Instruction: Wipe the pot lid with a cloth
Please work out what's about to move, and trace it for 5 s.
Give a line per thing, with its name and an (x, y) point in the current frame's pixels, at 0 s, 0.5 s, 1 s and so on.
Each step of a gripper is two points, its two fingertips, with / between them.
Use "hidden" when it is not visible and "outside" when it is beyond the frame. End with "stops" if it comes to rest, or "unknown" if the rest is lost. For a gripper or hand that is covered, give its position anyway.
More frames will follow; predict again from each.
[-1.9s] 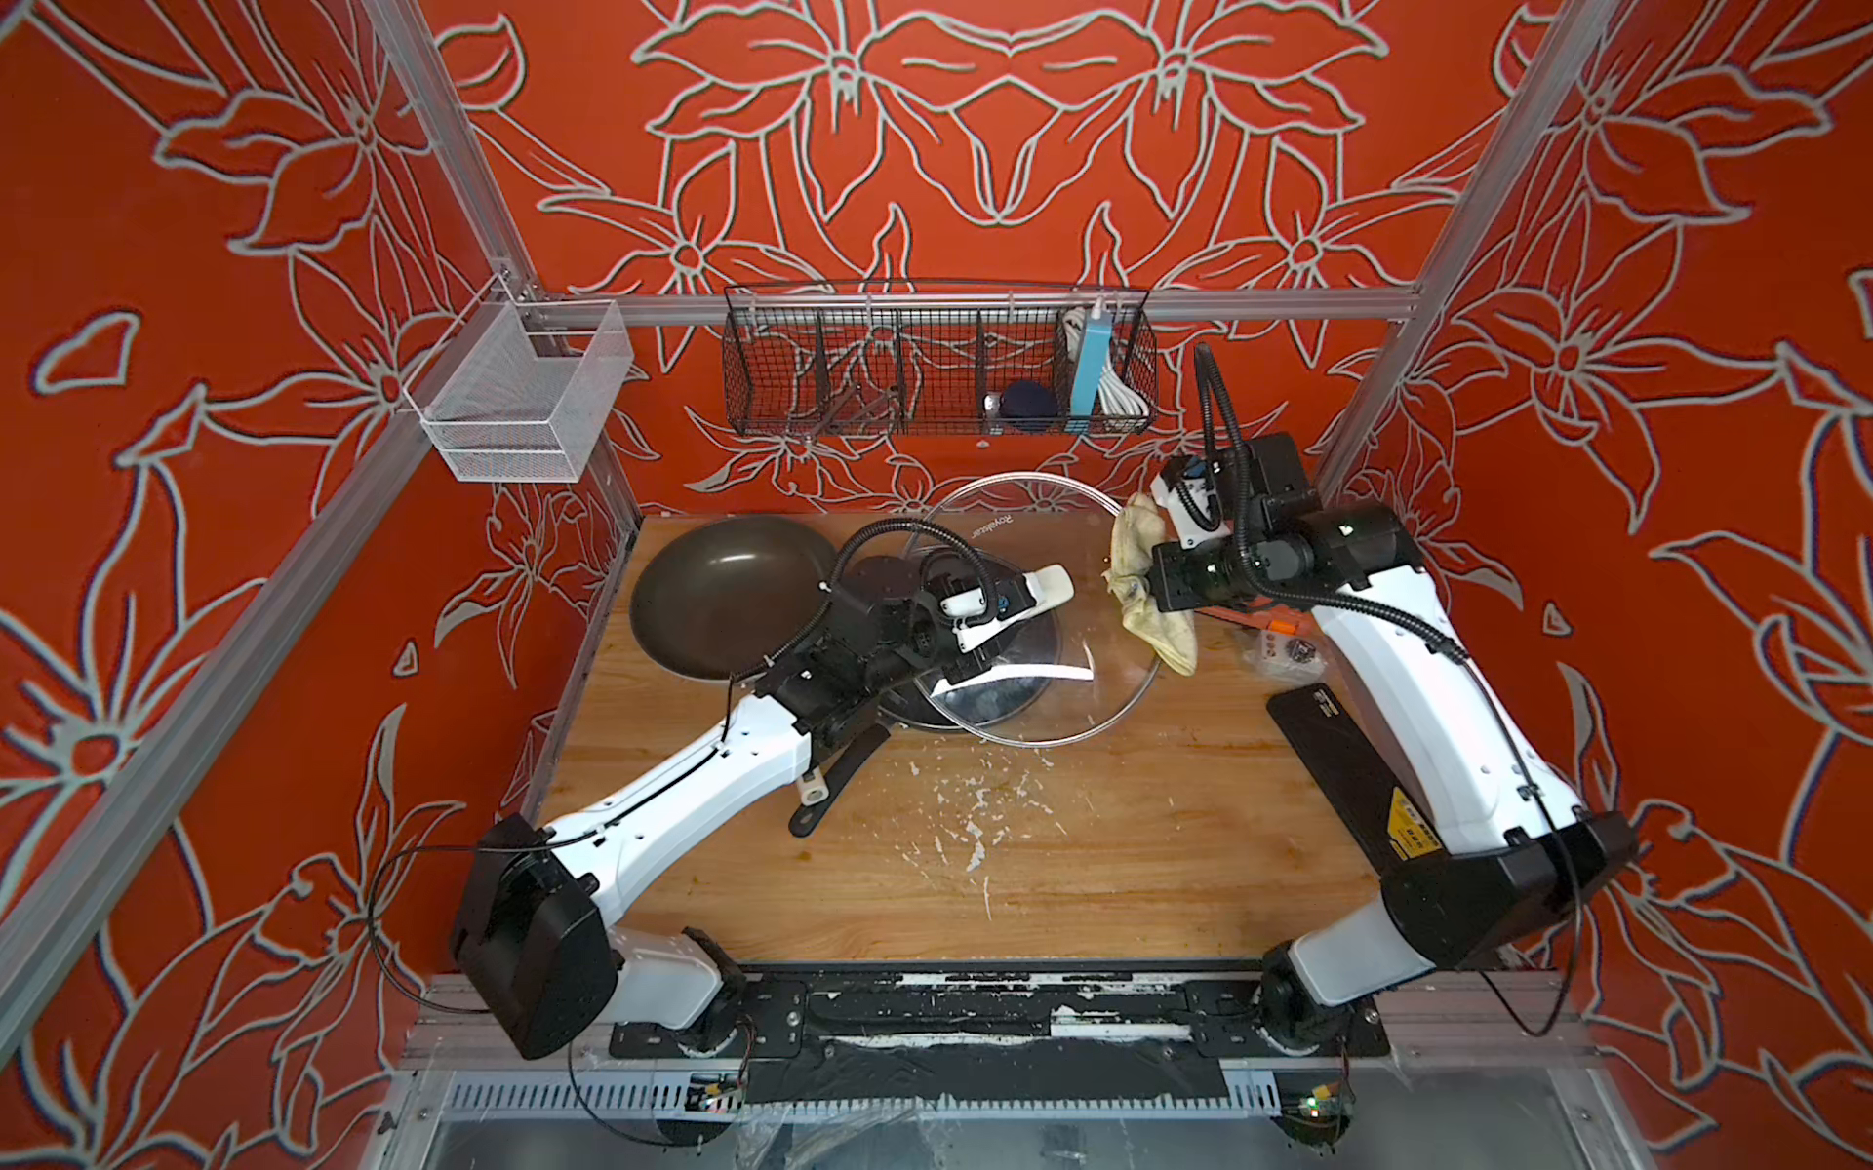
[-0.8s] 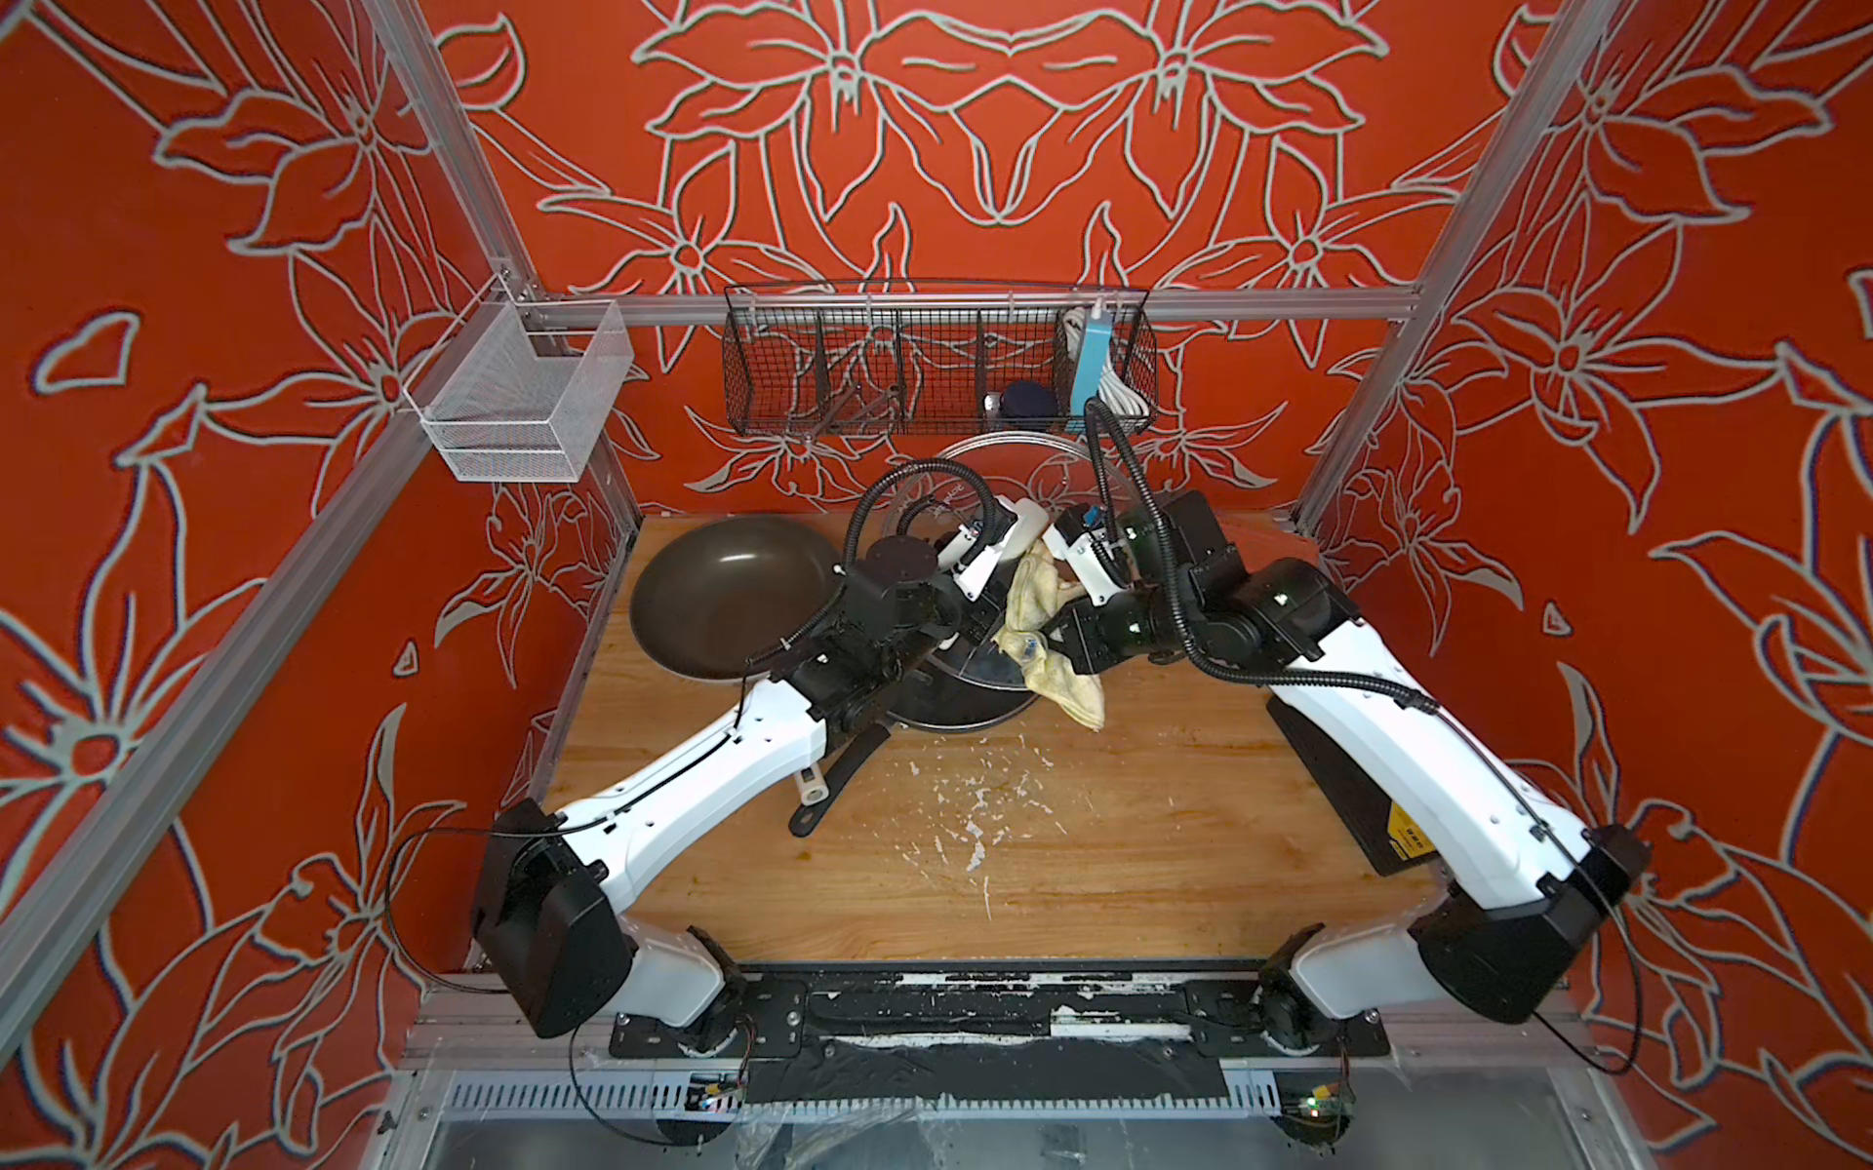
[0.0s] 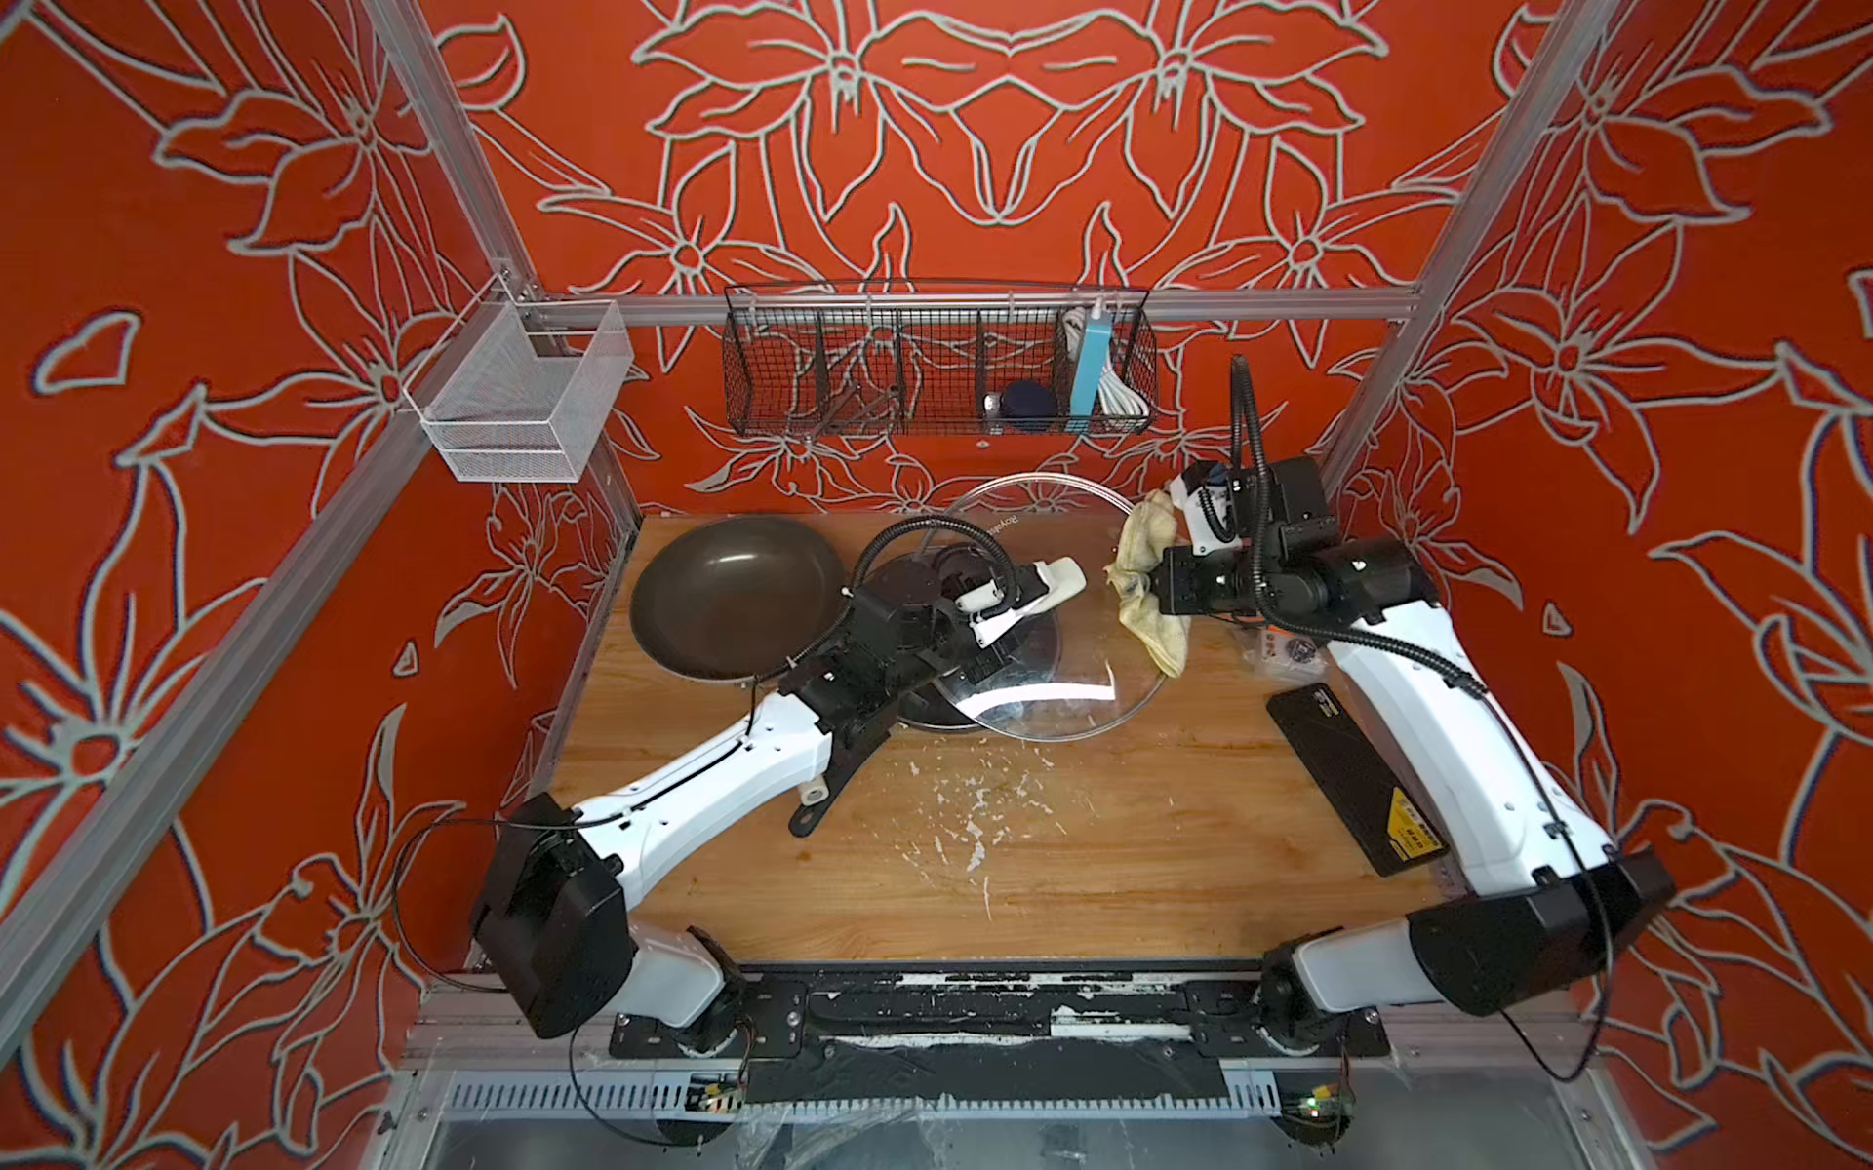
glass pot lid with cream handle: (1036, 608) (1057, 629) (1060, 633) (1038, 619) (1021, 617) (1010, 622) (990, 631) (952, 629) (910, 623) (842, 625) (779, 620)
pale yellow cloth: (1147, 582) (1059, 540) (1049, 525) (1142, 534) (1189, 629) (1197, 725) (1183, 739) (1164, 718) (1155, 730) stops
left gripper: (1021, 573)/(1036, 603) (1038, 601)/(1047, 630) (1038, 602)/(1049, 631) (1010, 580)/(1026, 607) (984, 575)/(1006, 598) (967, 577)/(993, 598) (949, 584)/(977, 603) (914, 586)/(943, 602) (882, 580)/(913, 593) (817, 577)/(849, 586) (752, 576)/(784, 579)
right gripper: (1144, 573)/(1144, 588) (1056, 534)/(1059, 549) (1046, 519)/(1049, 534) (1141, 531)/(1142, 545) (1184, 615)/(1184, 630) (1185, 698)/(1186, 713) (1165, 695)/(1167, 713) (1147, 656)/(1147, 688) (1127, 645)/(1127, 682) (1093, 634)/(1100, 672) (1061, 610)/(1070, 658)

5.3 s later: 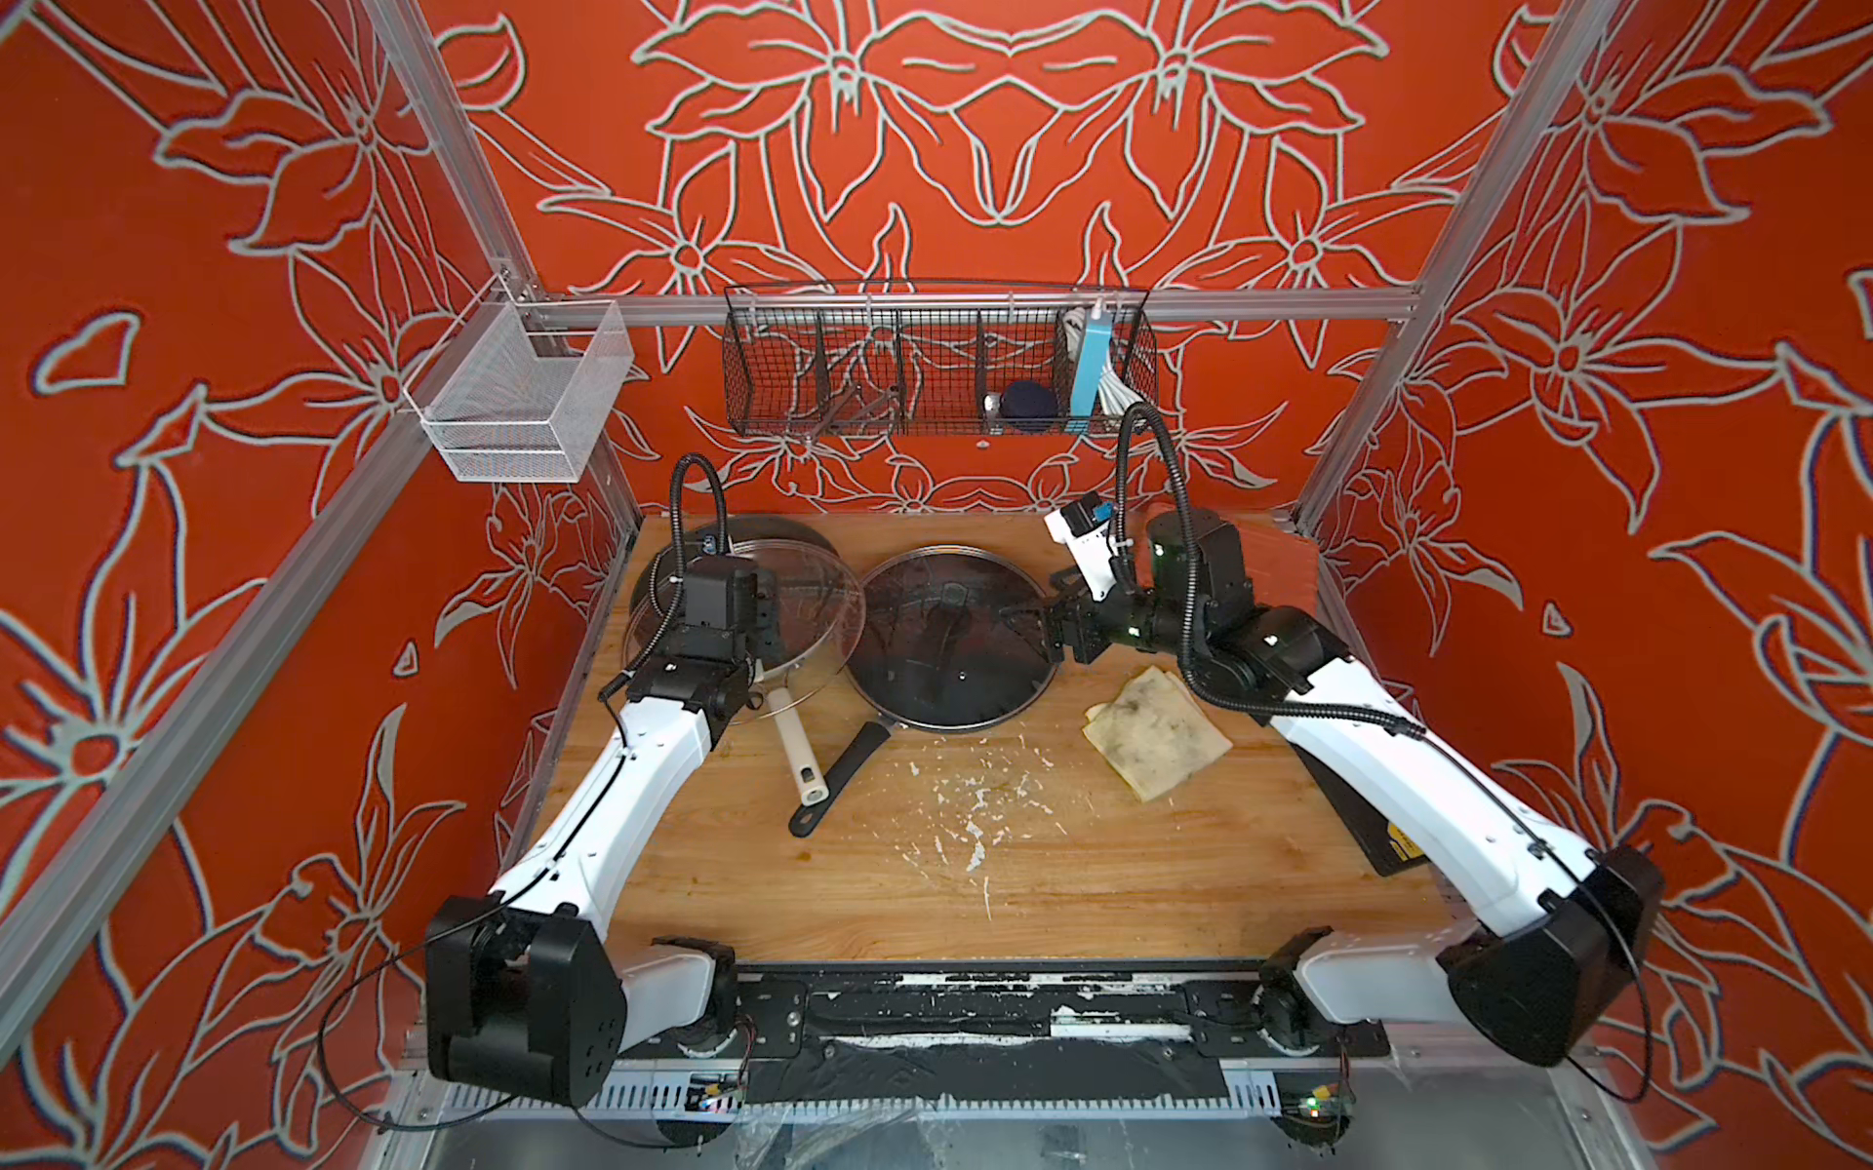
left gripper: (723, 576)/(755, 576) (720, 585)/(752, 585) (711, 576)/(743, 576) (711, 573)/(743, 573) (709, 573)/(743, 573) (709, 577)/(745, 577) (711, 582)/(746, 582) (711, 572)/(759, 572) (710, 568)/(777, 568) (704, 635)/(773, 632) (717, 686)/(779, 681)
right gripper: (1048, 591)/(1054, 646) (1042, 582)/(1048, 641) (1036, 582)/(1036, 638) (1036, 582)/(1036, 638) (1036, 582)/(1036, 638) (1036, 582)/(1036, 638) (1036, 582)/(1036, 638) (1041, 579)/(1039, 633) (1063, 578)/(1061, 629) (1134, 607)/(1140, 651) (1177, 641)/(1179, 683)

